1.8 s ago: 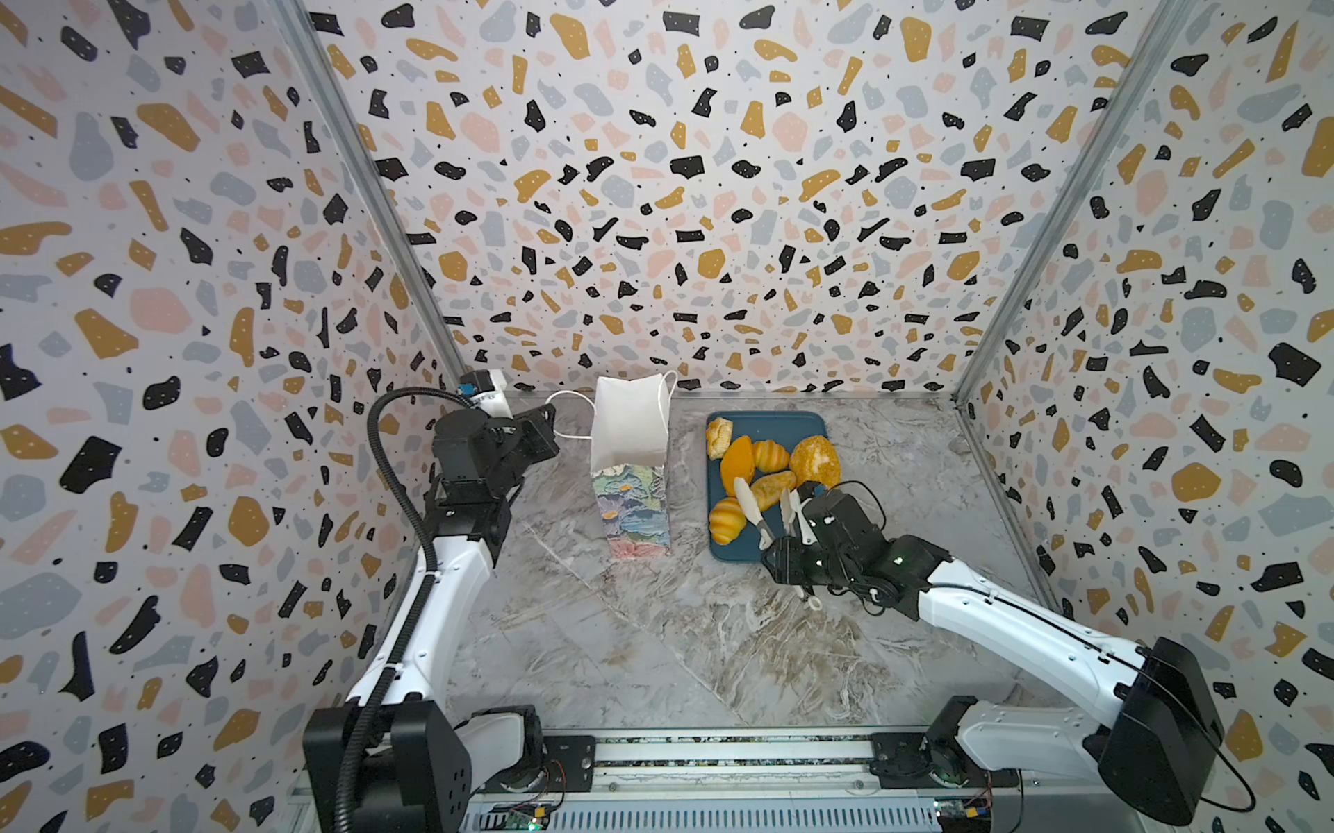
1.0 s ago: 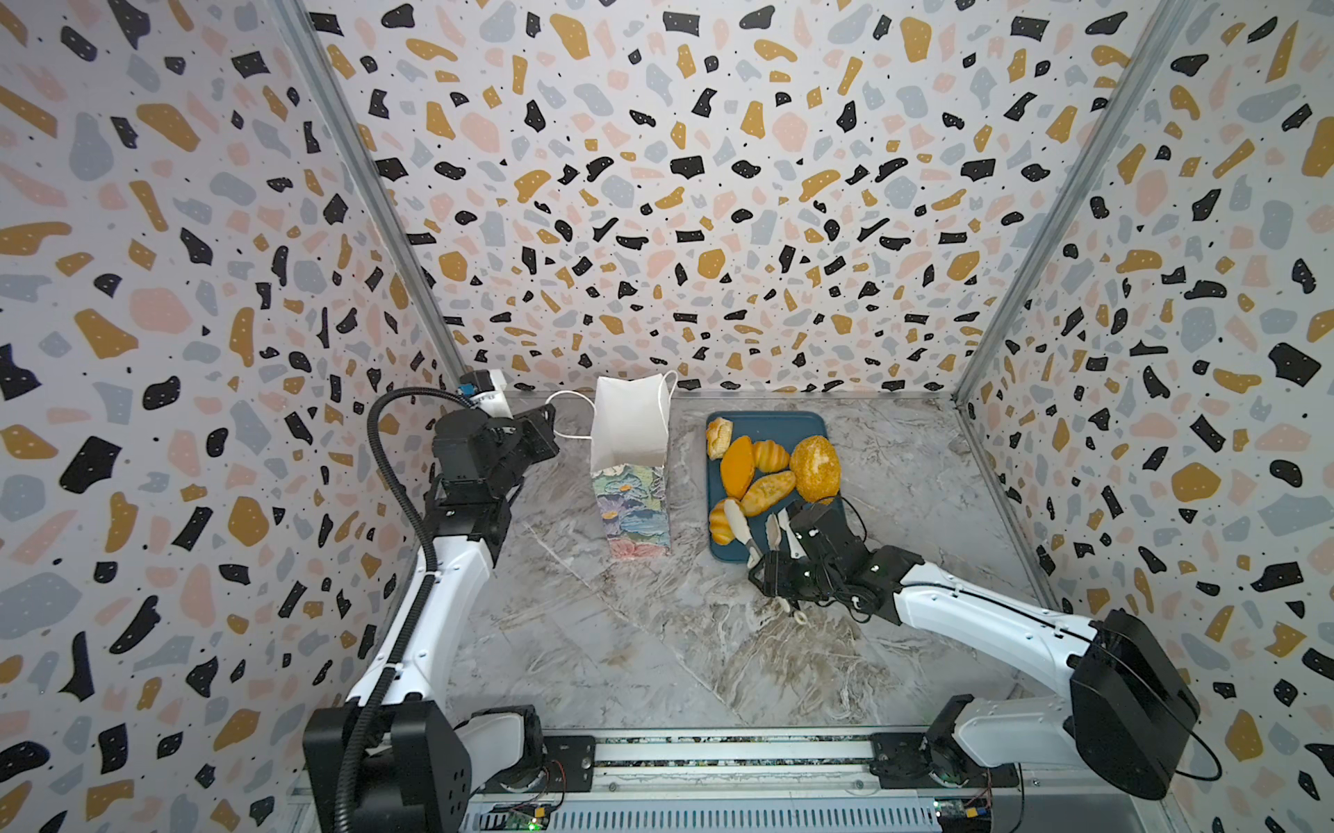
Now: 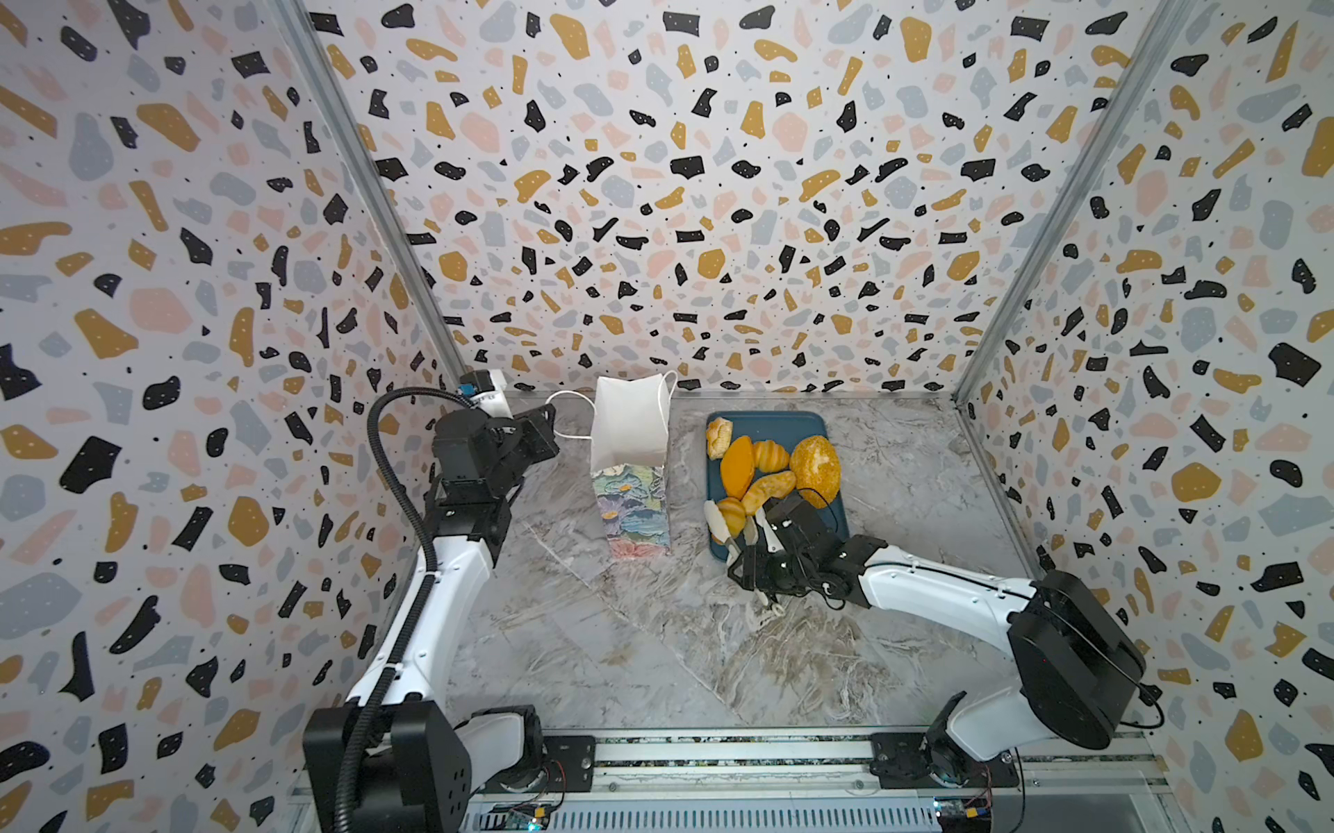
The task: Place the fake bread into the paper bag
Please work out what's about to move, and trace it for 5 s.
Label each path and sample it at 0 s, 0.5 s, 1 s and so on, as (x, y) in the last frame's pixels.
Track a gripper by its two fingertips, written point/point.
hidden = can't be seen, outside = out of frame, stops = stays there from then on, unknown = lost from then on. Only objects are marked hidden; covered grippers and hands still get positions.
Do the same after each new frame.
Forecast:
small striped croissant: (727, 521) (727, 516) (733, 509) (739, 502) (745, 493) (749, 478) (744, 450) (732, 412) (717, 378) (686, 360) (652, 358)
right gripper: (711, 504)/(750, 519) (713, 504)/(744, 512) (723, 495)/(749, 503) (732, 486)/(754, 493) (741, 476)/(759, 482) (746, 462)/(763, 466) (741, 433)/(758, 437) (729, 394)/(746, 398) (713, 359)/(730, 364) (680, 345)/(698, 349) (645, 345)/(665, 348)

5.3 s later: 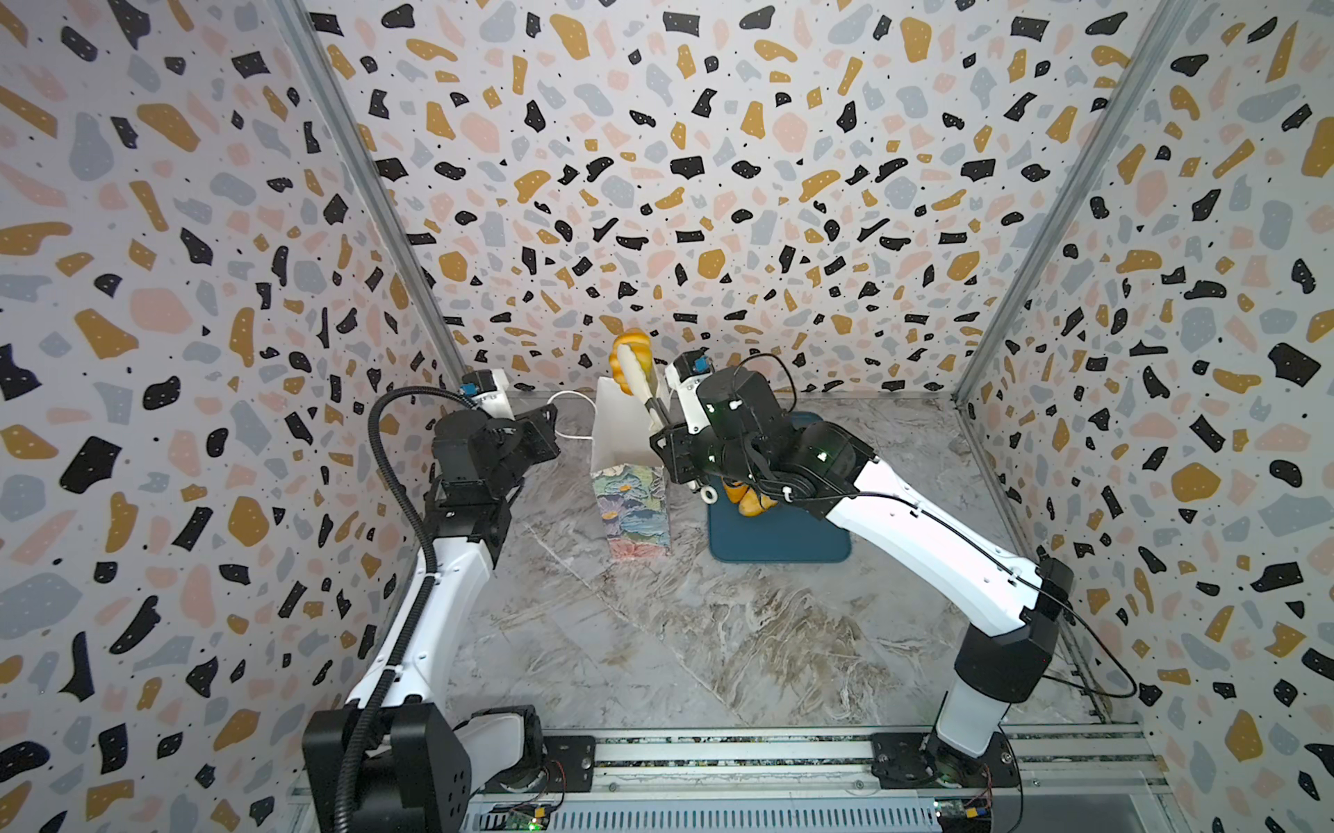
right gripper: (623, 348)/(644, 350) (620, 384)/(656, 385) (622, 394)/(672, 396) (635, 392)/(689, 390) (669, 387)/(717, 384) (711, 394)/(755, 395) (731, 413)/(772, 418) (753, 430)/(791, 439) (766, 447)/(800, 459) (771, 466)/(800, 481) (771, 479)/(803, 496)

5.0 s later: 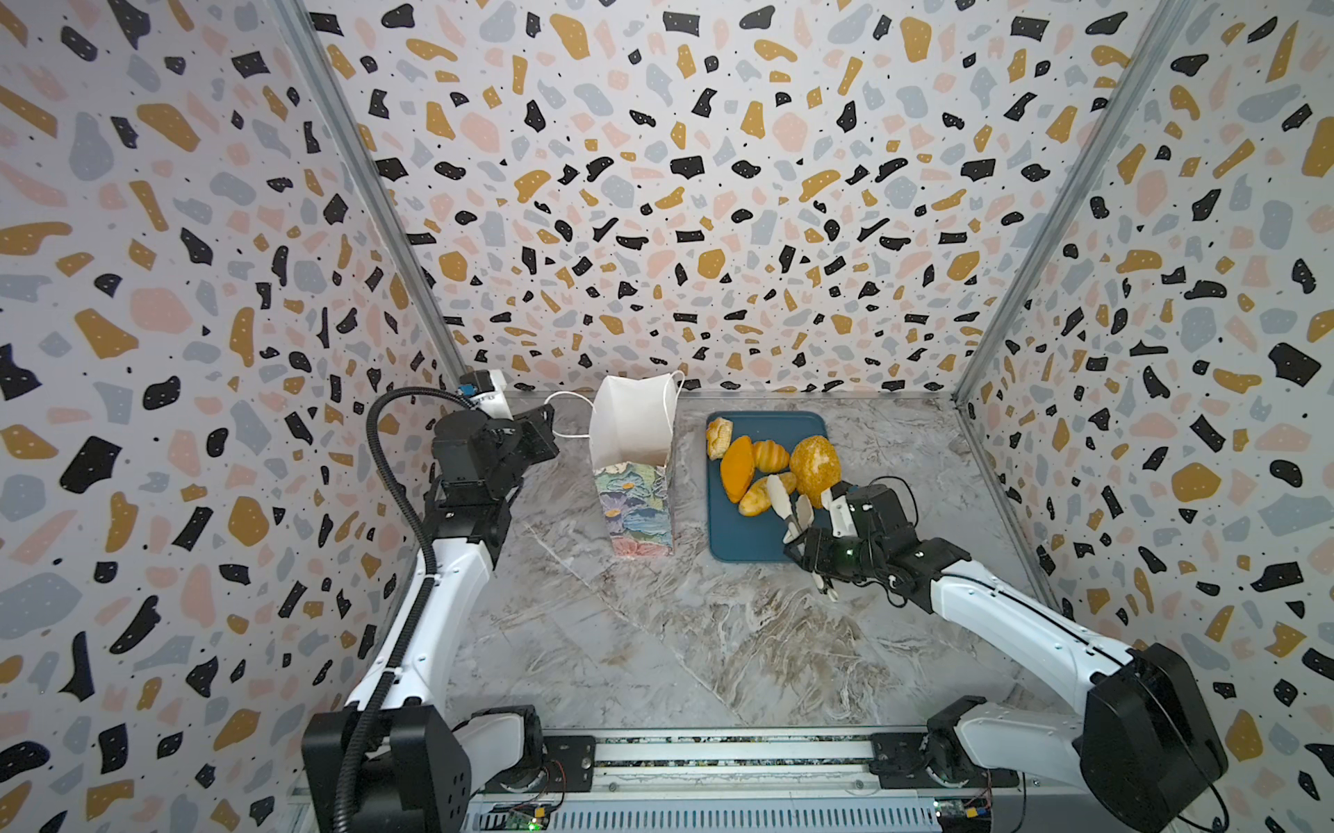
long twisted bread: (767, 491) (767, 491) (767, 491) (767, 491) (767, 490) (769, 491) (772, 483) (773, 480) (773, 479) (768, 479) (759, 463)
right gripper: (771, 479)/(803, 496) (765, 485)/(794, 504) (765, 487)/(794, 506) (767, 479)/(789, 495) (770, 477)/(785, 489) (774, 480)/(787, 489) (779, 471)/(791, 479) (780, 467)/(793, 475) (781, 465)/(794, 473) (777, 466)/(789, 473) (767, 449)/(780, 456)

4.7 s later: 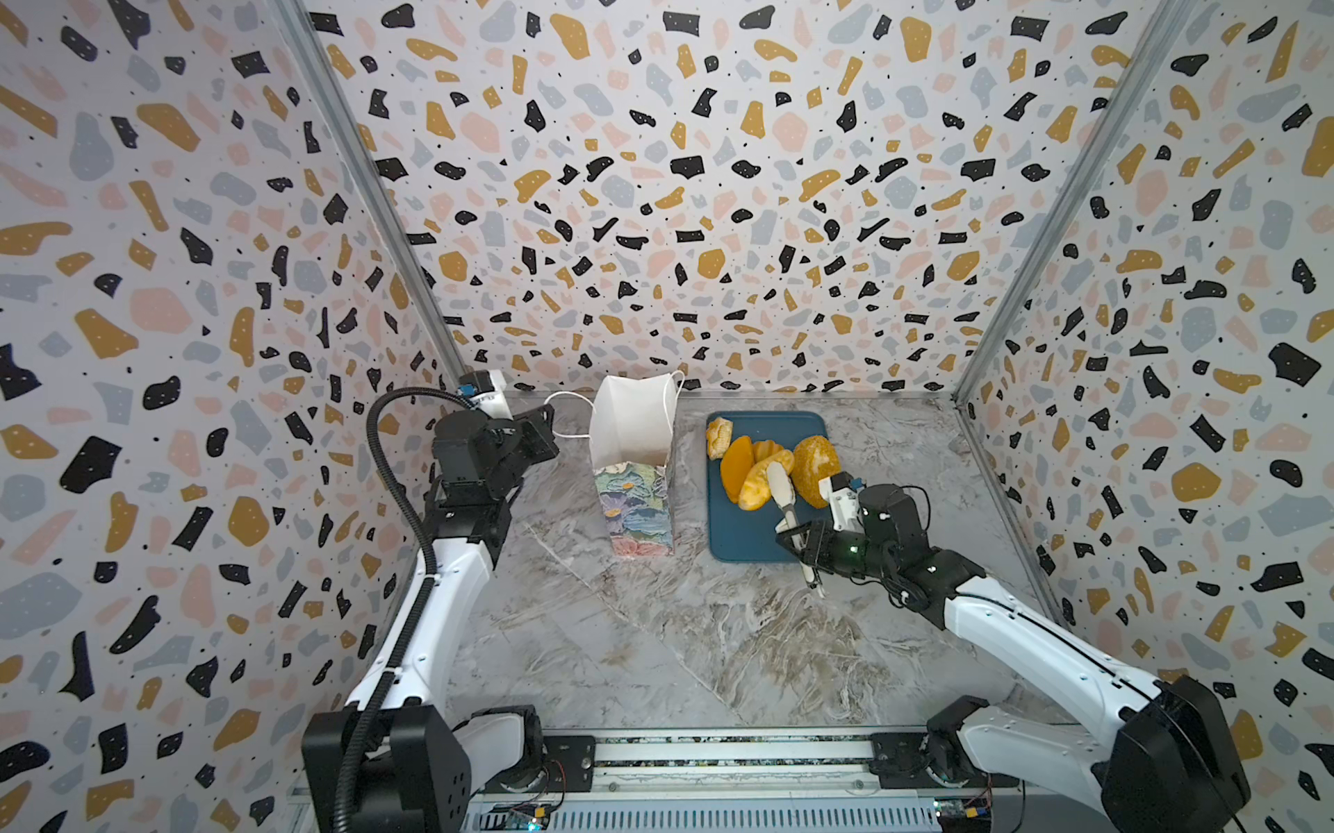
long twisted bread: (765, 479) (755, 452) (744, 439) (721, 408) (698, 385) (675, 362) (646, 373) (641, 389) (635, 405) (633, 416) (630, 428)
right gripper: (773, 466)/(786, 473) (763, 437)/(775, 446) (753, 423)/(765, 431) (730, 387)/(742, 396) (704, 367)/(719, 373) (680, 344)/(694, 350) (648, 356)/(663, 360) (636, 372)/(659, 375) (631, 383)/(666, 388) (640, 386)/(673, 389) (649, 390)/(681, 391)

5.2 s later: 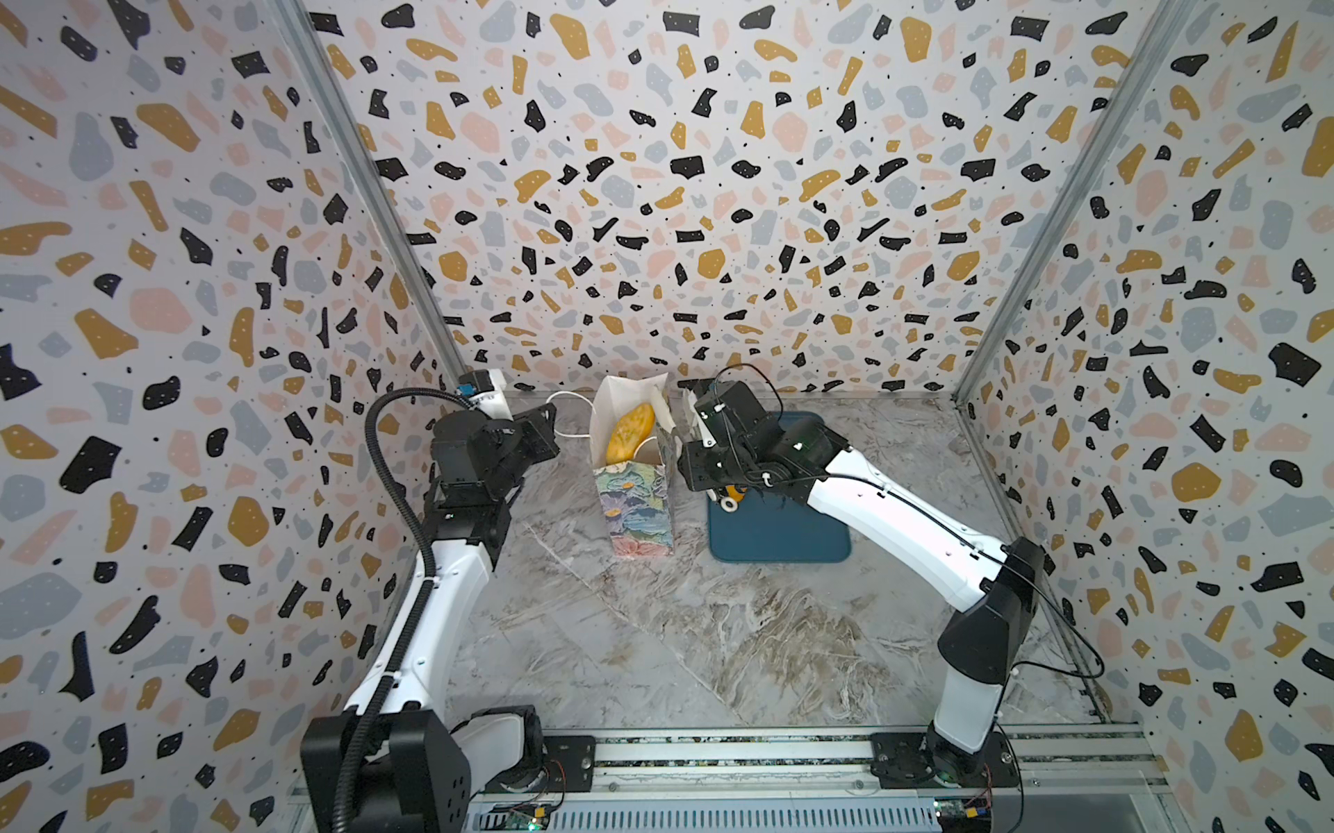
right gripper: (652, 392)/(684, 392) (668, 402)/(699, 395) (720, 406)/(751, 406) (771, 410)/(803, 416) (785, 424)/(815, 432) (800, 433)/(836, 439) (803, 442)/(843, 450) (796, 454)/(838, 460) stops

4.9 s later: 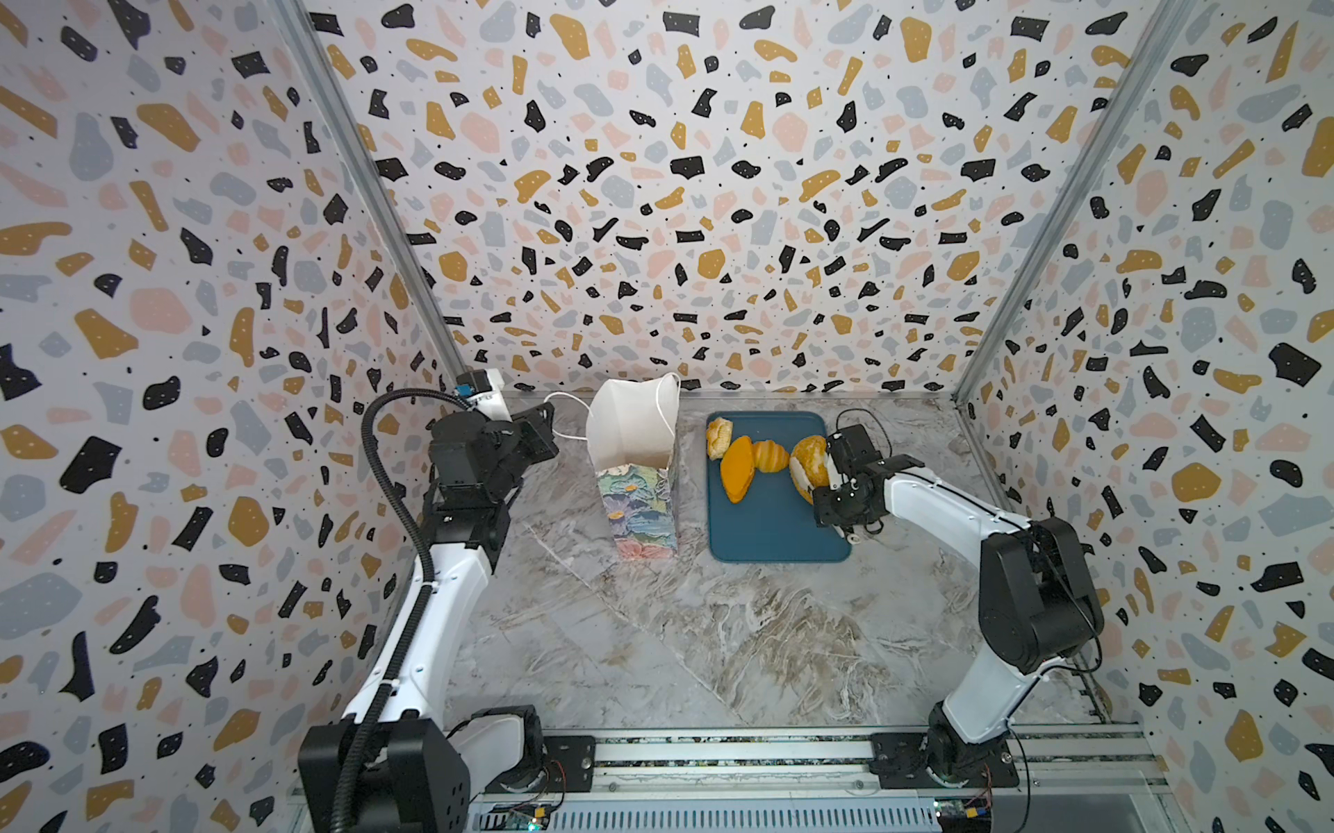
large oval golden loaf: (815, 471) (813, 471) (817, 479) (822, 480) (825, 481) (817, 462) (784, 441) (773, 437) (757, 416) (732, 383) (693, 367)
right gripper: (792, 458)/(830, 456) (798, 458)/(825, 454) (805, 464)/(834, 462) (810, 464)/(841, 466) (815, 463)/(846, 469) (808, 447)/(838, 454) (775, 425)/(805, 431) (765, 421)/(794, 427) (750, 400)/(782, 406) (725, 371)/(759, 377) (687, 356)/(721, 364)

